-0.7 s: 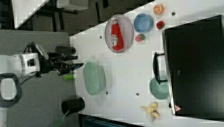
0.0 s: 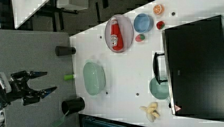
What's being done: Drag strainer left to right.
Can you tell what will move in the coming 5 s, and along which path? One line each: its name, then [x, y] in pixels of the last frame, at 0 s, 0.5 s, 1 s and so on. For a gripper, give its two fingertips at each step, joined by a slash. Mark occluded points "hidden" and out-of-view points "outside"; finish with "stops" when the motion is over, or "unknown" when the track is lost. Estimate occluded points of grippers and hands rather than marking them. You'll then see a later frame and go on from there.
green oval strainer: [94, 79] [94, 79] [94, 79] [94, 79] [94, 79] [94, 79] [97, 79] [101, 78] [109, 76] [117, 75] [125, 75]
black robot gripper: [47, 73]/[57, 87] [54, 78]/[60, 91] [66, 77]/[70, 90] [80, 74]/[83, 86] [94, 70]/[96, 83] [96, 71]/[98, 84] [99, 71]/[101, 85] [104, 70]/[105, 84] [113, 67]/[113, 84] [121, 66]/[123, 83] [130, 65]/[132, 82]

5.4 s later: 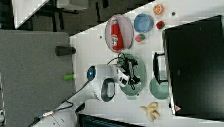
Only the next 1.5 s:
black robot gripper: [138, 63]/[140, 81] [130, 67]/[134, 82] [107, 72]/[114, 86] [77, 76]/[87, 90]

